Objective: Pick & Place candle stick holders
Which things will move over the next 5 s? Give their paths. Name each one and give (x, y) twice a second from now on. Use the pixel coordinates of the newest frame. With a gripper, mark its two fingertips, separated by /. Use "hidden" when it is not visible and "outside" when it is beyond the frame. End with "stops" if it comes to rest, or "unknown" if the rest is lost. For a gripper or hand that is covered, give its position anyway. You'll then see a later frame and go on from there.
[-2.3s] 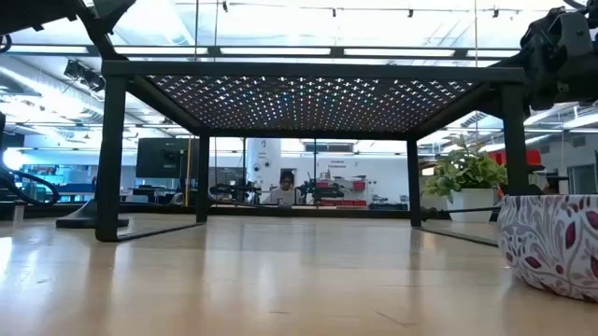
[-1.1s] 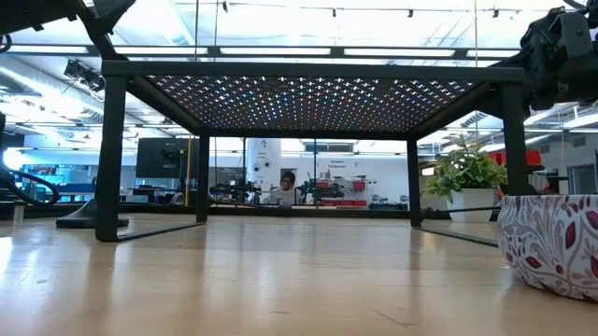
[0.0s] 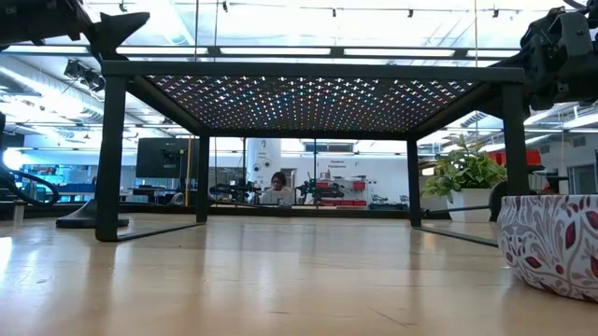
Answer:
robot's left gripper: (153, 14)/outside (154, 20)/outside (154, 21)/outside (155, 23)/outside stops
robot's right gripper: (463, 82)/(456, 101) (461, 50)/(456, 77) (448, 38)/(454, 60) (436, 69)/(451, 82) (427, 119)/(444, 125) (430, 153)/(448, 155) (435, 184)/(452, 181) (441, 189)/(458, 185) (454, 209)/(472, 203) (452, 218)/(471, 214) (442, 208)/(460, 204)

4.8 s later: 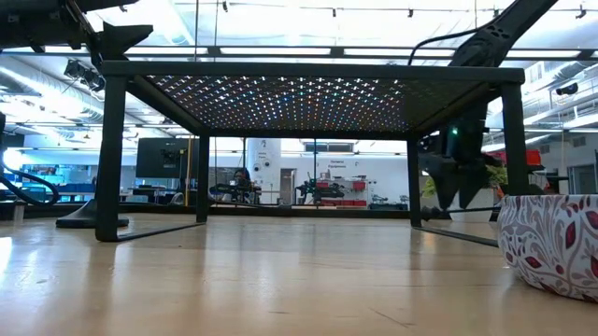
black metal candlestick holder: (472, 207) (468, 206) (465, 206) (463, 206) (463, 207) (462, 207) (454, 196) (434, 148) (416, 99) (405, 68) (394, 36)
robot's right gripper: (442, 210)/(460, 207) (443, 210)/(462, 206) (439, 226)/(457, 222) (439, 227)/(457, 222) (444, 226)/(450, 224) (449, 226)/(449, 226) (434, 214)/(434, 214) (406, 161)/(406, 161) (373, 93)/(374, 93) (359, 53)/(359, 53) (354, 2)/(354, 2)

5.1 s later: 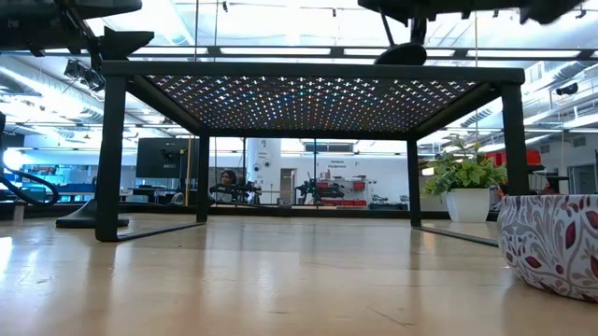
black metal candlestick holder: (392, 28) (397, 40) (394, 49) (389, 56) (390, 62) stops
robot's right gripper: outside (381, 6)/(381, 6) (367, 20)/(367, 20) (366, 32)/(366, 33) (369, 38)/(369, 39) (367, 40)/(367, 42) (367, 39)/(368, 42) (366, 32)/(369, 47) (366, 25)/(370, 53) (376, 20)/(382, 46) (401, 24)/(409, 47)

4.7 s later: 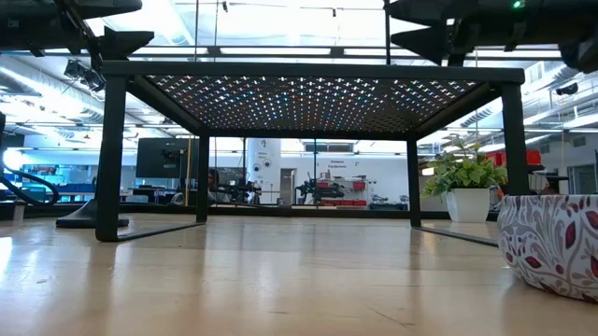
robot's right gripper: (386, 10)/(391, 38) (412, 28)/(419, 51) (467, 12)/(462, 45) outside/(506, 45) (565, 68)/(528, 113) outside outside outside outside (596, 222)/(596, 227) outside

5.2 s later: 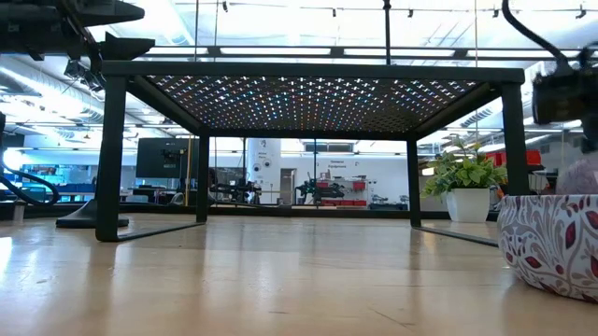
round pink candle holder: (591, 189) (549, 81) (493, 15) (457, 1) hidden hidden hidden hidden hidden hidden hidden
robot's left gripper: (157, 42)/(147, 15) (157, 42)/(147, 14) (154, 28)/outside (177, 5)/outside outside outside outside outside outside outside outside
robot's right gripper: (595, 208)/(595, 208) (537, 99)/(537, 99) (481, 42)/(481, 42) (418, 0)/(418, 0) outside outside outside outside outside outside outside

